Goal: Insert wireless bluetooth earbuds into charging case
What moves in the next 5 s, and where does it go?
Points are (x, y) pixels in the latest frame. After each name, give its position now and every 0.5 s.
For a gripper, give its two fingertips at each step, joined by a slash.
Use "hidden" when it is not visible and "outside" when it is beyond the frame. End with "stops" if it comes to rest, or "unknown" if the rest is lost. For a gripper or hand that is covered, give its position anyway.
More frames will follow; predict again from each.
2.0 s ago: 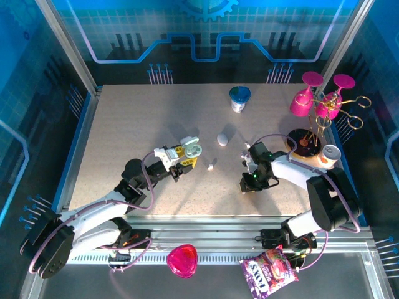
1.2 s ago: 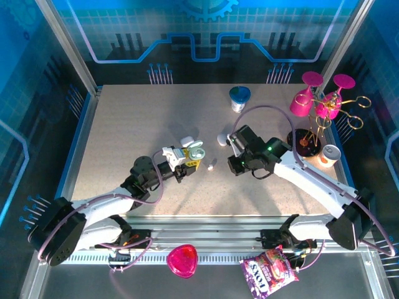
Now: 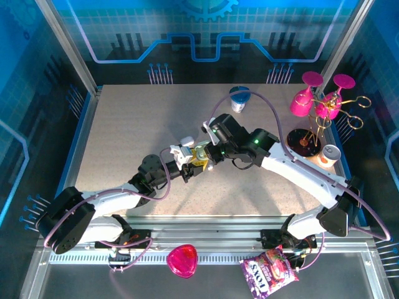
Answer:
mint green charging case: (203, 152) (203, 152) (204, 153) (206, 157) (205, 155) (204, 153) (202, 150) (210, 139) (209, 131) (208, 127) (211, 126)
left gripper: (208, 160)/(200, 149) (208, 160)/(201, 149) (208, 161)/(201, 150) (209, 165)/(202, 152) (209, 162)/(201, 150) (208, 160)/(200, 148) (206, 157)/(197, 145) (207, 165)/(193, 145) (199, 165)/(183, 148) (194, 160)/(177, 145) (195, 151)/(180, 136)
right gripper: (203, 156)/(206, 153) (201, 156)/(204, 153) (205, 156)/(208, 149) (208, 147)/(210, 141) (207, 153)/(209, 147) (208, 153)/(209, 147) (204, 149)/(206, 145) (211, 138)/(213, 134) (210, 132)/(212, 127) (208, 129)/(212, 123) (210, 129)/(216, 122)

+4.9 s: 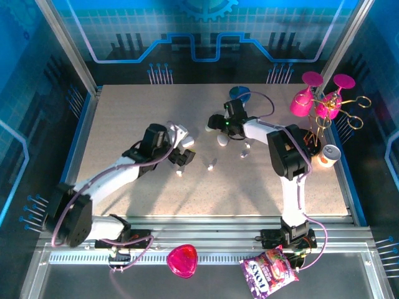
white rectangular charging case: (187, 141) (187, 141) (187, 141) (189, 141) (193, 140) (200, 143) (208, 148) (215, 154) (223, 150) (226, 144) (217, 145)
left gripper: (195, 152)/(180, 136) (193, 148)/(182, 134) (191, 147)/(183, 136) (191, 146)/(185, 137) (194, 145)/(189, 136) (201, 148)/(196, 139) (208, 155)/(203, 144) (216, 161)/(210, 149) (216, 163)/(205, 145) (211, 159)/(202, 143) (210, 159)/(205, 145)
right gripper: (209, 128)/(215, 122) (216, 130)/(222, 124) (218, 135)/(224, 128) (220, 139)/(226, 132) (220, 141)/(224, 135) (219, 144)/(223, 138) (218, 148)/(222, 142) (218, 151)/(221, 146) (223, 148)/(226, 144) (226, 143)/(230, 138) (218, 144)/(222, 138)

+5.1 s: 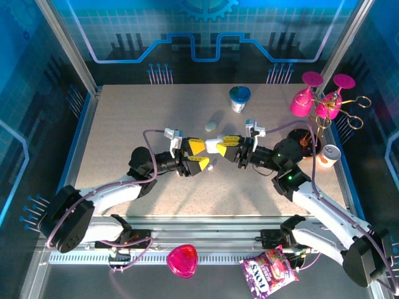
white rectangular charging case: (214, 146) (211, 147) (208, 148) (208, 150) (209, 154) (209, 156) (206, 159) (202, 160) (202, 164) (206, 168) (208, 167)
left gripper: (209, 159)/(206, 145) (210, 157)/(206, 146) (210, 155)/(207, 147) (211, 156)/(207, 149) (212, 159)/(208, 151) (212, 161)/(208, 153) (209, 166)/(205, 157) (203, 167)/(200, 158) (204, 172)/(200, 162) (207, 175)/(205, 165) (209, 174)/(206, 164)
right gripper: (216, 145)/(220, 138) (213, 146)/(217, 139) (210, 148)/(214, 140) (210, 150)/(215, 139) (211, 153)/(217, 138) (209, 152)/(219, 138) (213, 148)/(226, 132) (225, 150)/(239, 136) (238, 150)/(249, 144) (238, 149)/(249, 145) (237, 151)/(247, 148)

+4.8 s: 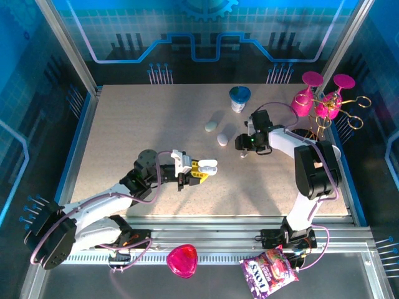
white rectangular charging case: (208, 168) (208, 167) (209, 167) (209, 167) (209, 167) (209, 168) (209, 168) (208, 166) (210, 158) (214, 153) (214, 153)
white earbud: (244, 154) hidden hidden hidden (241, 156) (240, 157) (240, 157) (240, 158) hidden hidden (228, 143)
left gripper: (209, 174)/(206, 164) (209, 174)/(206, 164) (209, 174)/(206, 164) (209, 174)/(206, 164) (209, 174)/(206, 164) (209, 174)/(206, 164) (209, 174)/(206, 164) (209, 173)/(206, 163) (213, 166)/(208, 156) (216, 160)/(211, 151) (216, 159)/(211, 150)
right gripper: (238, 149)/(248, 146) (236, 154)/(246, 151) (234, 159)/(244, 156) (235, 160)/(245, 157) (236, 154)/(249, 151) (235, 158)/(246, 154) (237, 158)/(243, 156) (238, 159)/(243, 157) (238, 150)/(241, 148) (230, 147)/(233, 144) (227, 143)/(229, 139)

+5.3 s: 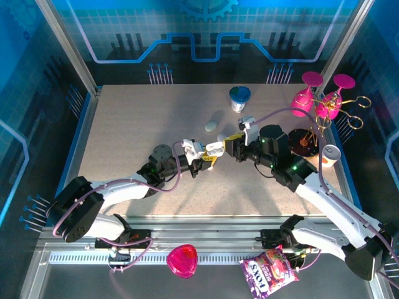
white earbud: (223, 143) (216, 144) (211, 145) stops
right gripper: (223, 143)/(224, 139) (215, 143)/(217, 140) (209, 144)/(211, 141) stops

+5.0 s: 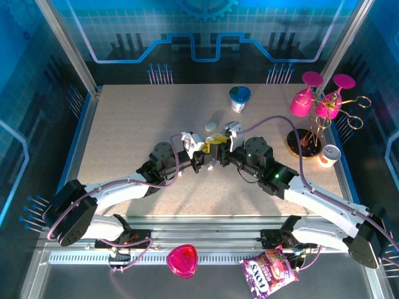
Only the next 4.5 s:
white rectangular charging case: (215, 143) (216, 143) (216, 142) (215, 141) (211, 146) (208, 151) stops
white earbud: (209, 143) (210, 144) hidden hidden hidden (204, 154) stops
white earbud: hidden hidden hidden hidden hidden hidden (247, 146) (247, 146) (243, 147) (239, 149)
left gripper: (217, 150)/(212, 141) (218, 151)/(213, 141) (218, 149)/(213, 140) (217, 149)/(212, 139) (214, 154)/(208, 144) (210, 159)/(204, 149) stops
right gripper: (206, 143)/(209, 140) (207, 143)/(209, 140) (208, 144)/(217, 138) (211, 144)/(226, 137) (228, 145)/(239, 138) (244, 146)/(252, 140) (239, 142)/(251, 139) (238, 146)/(249, 145) (233, 148)/(245, 146) (231, 149)/(243, 145)

